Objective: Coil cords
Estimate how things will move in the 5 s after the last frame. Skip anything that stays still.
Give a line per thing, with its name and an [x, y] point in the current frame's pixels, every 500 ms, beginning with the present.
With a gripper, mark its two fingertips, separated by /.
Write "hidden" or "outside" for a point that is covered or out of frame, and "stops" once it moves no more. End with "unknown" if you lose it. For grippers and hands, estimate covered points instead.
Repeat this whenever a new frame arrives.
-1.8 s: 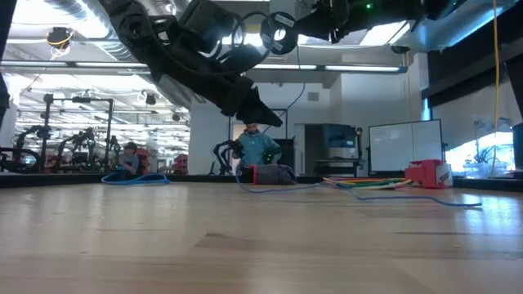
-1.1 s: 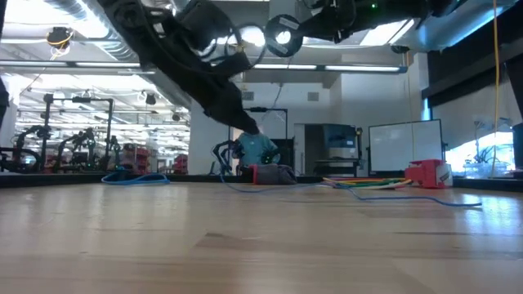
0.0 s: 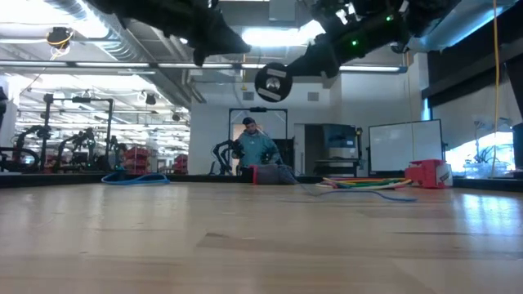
black spool: [273, 82] [266, 75] [263, 55] [263, 26] [260, 7] hidden [297, 7] [288, 75] [271, 59] [258, 43] [255, 29]
thin blue cord: [297, 167] [289, 162] [293, 154] [304, 144] [293, 135] [279, 131] [257, 114] [239, 114] [255, 103] [269, 94] [272, 93]
robot's left gripper: [248, 48]/[248, 48] [279, 57]/[279, 57] [284, 74]/[284, 74] [284, 72]/[284, 72] [283, 76]/[283, 76] [280, 84]/[281, 84] [246, 86]/[246, 86] [243, 35]/[243, 35] [278, 55]/[278, 55] [281, 74]/[281, 74] [281, 75]/[281, 75]
robot's right gripper: [281, 73]/[281, 73] [273, 68]/[274, 68] [271, 48]/[271, 48] [273, 15]/[274, 15] outside outside outside [294, 66]/[294, 66] [264, 69]/[264, 69] [258, 22]/[258, 22] [260, 12]/[260, 12]

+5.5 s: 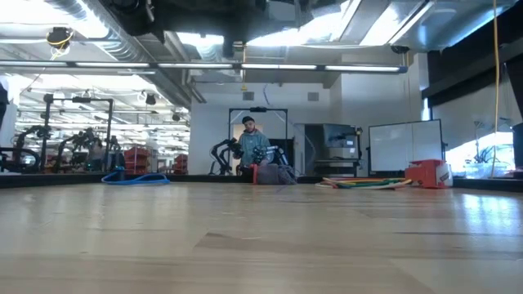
black spool: [252, 15] hidden hidden [285, 16] [256, 61] [245, 40] [247, 10] [248, 6] stops
thin blue cord: [276, 91] [276, 89] [274, 81] [265, 59] [263, 71] [260, 56] [266, 46] [275, 47] [279, 47] [278, 47] [264, 45]
robot's left gripper: [283, 23]/[283, 23] [275, 52]/[276, 52] [272, 68]/[272, 68] [240, 51]/[240, 51] [250, 25]/[250, 25] [270, 23]/[270, 23] [272, 34]/[272, 34] [272, 34]/[272, 34] [272, 35]/[272, 35] stops
robot's right gripper: outside outside outside [297, 3]/[297, 4] [265, 53]/[266, 53] [253, 33]/[253, 33] outside outside outside outside outside

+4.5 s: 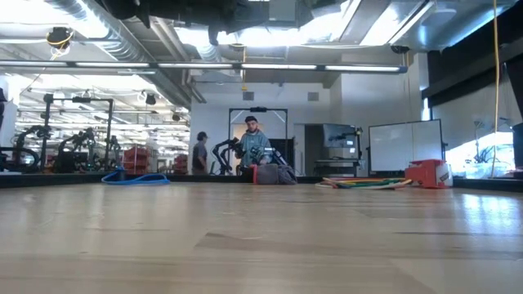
black spool: [248, 5] [250, 5] [254, 17] [260, 33] [250, 62] [241, 65] [233, 58] [228, 56] [225, 53] stops
thin blue cord: [278, 47] [264, 45] [251, 46] [239, 47] [234, 66] [234, 66] [234, 57] [233, 54] stops
robot's left gripper: [271, 36]/[271, 36] [271, 39]/[271, 39] [265, 53]/[265, 53] [222, 56]/[222, 56] [227, 54]/[227, 54] [245, 45]/[245, 45] [248, 36]/[249, 33] [245, 44]/[248, 38] [236, 34]/[236, 34] [232, 37]/[231, 38] [228, 16]/[228, 16]
robot's right gripper: outside outside outside [279, 22]/[279, 22] [263, 65]/[263, 65] [255, 66]/[255, 66] [245, 60]/[245, 60] [242, 65]/[242, 65] stops

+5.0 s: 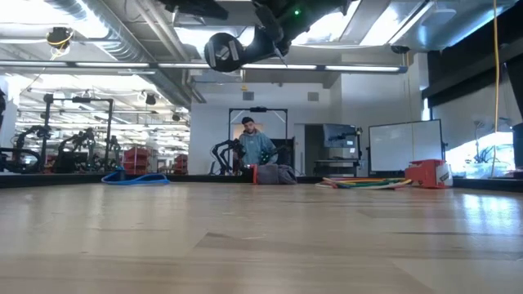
black spool: [223, 52] [224, 55] [224, 54] [224, 56] [224, 59] [224, 60] [224, 60] [224, 60] [223, 61] [225, 58] [241, 38]
thin blue cord: [230, 51] [231, 52] [231, 51] [231, 53] [231, 54] [230, 56] [230, 56] [230, 56] [230, 56] [231, 55] [244, 40]
robot's left gripper: [228, 16]/[228, 16] [218, 33]/[218, 34] [216, 28]/[217, 28] [218, 43]/[218, 43] [216, 46]/[216, 46] [216, 46]/[216, 46] [216, 46]/[216, 46] [215, 46]/[215, 46] [215, 47]/[215, 47] [214, 47]/[214, 47] [231, 26]/[231, 26]
robot's right gripper: [240, 63]/[240, 63] [240, 63]/[240, 63] [240, 63]/[240, 63] [240, 63]/[240, 63] [239, 62]/[240, 62] [282, 32]/[283, 35] [272, 17]/[271, 22] [277, 10]/[277, 16] [273, 25]/[273, 28] [288, 43]/[288, 43] [277, 93]/[277, 93]

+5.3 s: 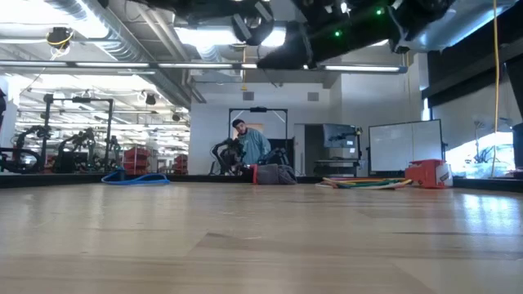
black spool: [253, 24] [266, 23] [263, 28] [260, 38] [255, 98] [251, 161] [246, 179] [242, 184] stops
thin blue cord: [253, 29] [263, 34] [265, 33] [266, 39] [261, 100] [257, 163] [253, 181] [249, 187] stops
robot's left gripper: [239, 11]/[239, 11] [255, 2]/[255, 2] [254, 5]/[254, 5] [252, 17]/[252, 17] [254, 74]/[254, 74] [245, 163]/[245, 163] [235, 187]/[232, 192] [222, 156]/[211, 167] [250, 135]/[249, 137] [251, 151]/[251, 151] [246, 171]/[246, 171]
robot's right gripper: [258, 67]/[259, 67] [250, 76]/[250, 76] [250, 76]/[255, 76] [296, 96]/[299, 91] [339, 137]/[341, 132] [340, 136]/[343, 133] [339, 135]/[343, 132] [339, 135]/[343, 133] [339, 136]/[343, 134] [339, 136]/[342, 134] [337, 136]/[338, 135]

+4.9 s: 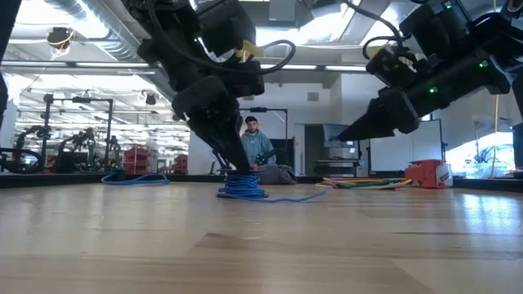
robot's left gripper: [247, 171]/[247, 171] [245, 173]/[245, 173] [255, 167]/[255, 167] [255, 167]/[255, 167] [255, 167]/[255, 167] [253, 168]/[253, 168] [256, 166]/[256, 166] [253, 168]/[253, 168] [243, 172]/[243, 172] [233, 176]/[233, 176] [226, 180]/[226, 180]
robot's right gripper: [338, 137]/[339, 136] [338, 170]/[330, 170] [315, 193]/[306, 191] [311, 200]/[303, 197] [294, 202]/[291, 198] [312, 196]/[312, 195] [323, 188]/[323, 187] [323, 187]/[322, 186] [324, 184]/[324, 184] [363, 152]/[362, 152] [425, 150]/[425, 150]

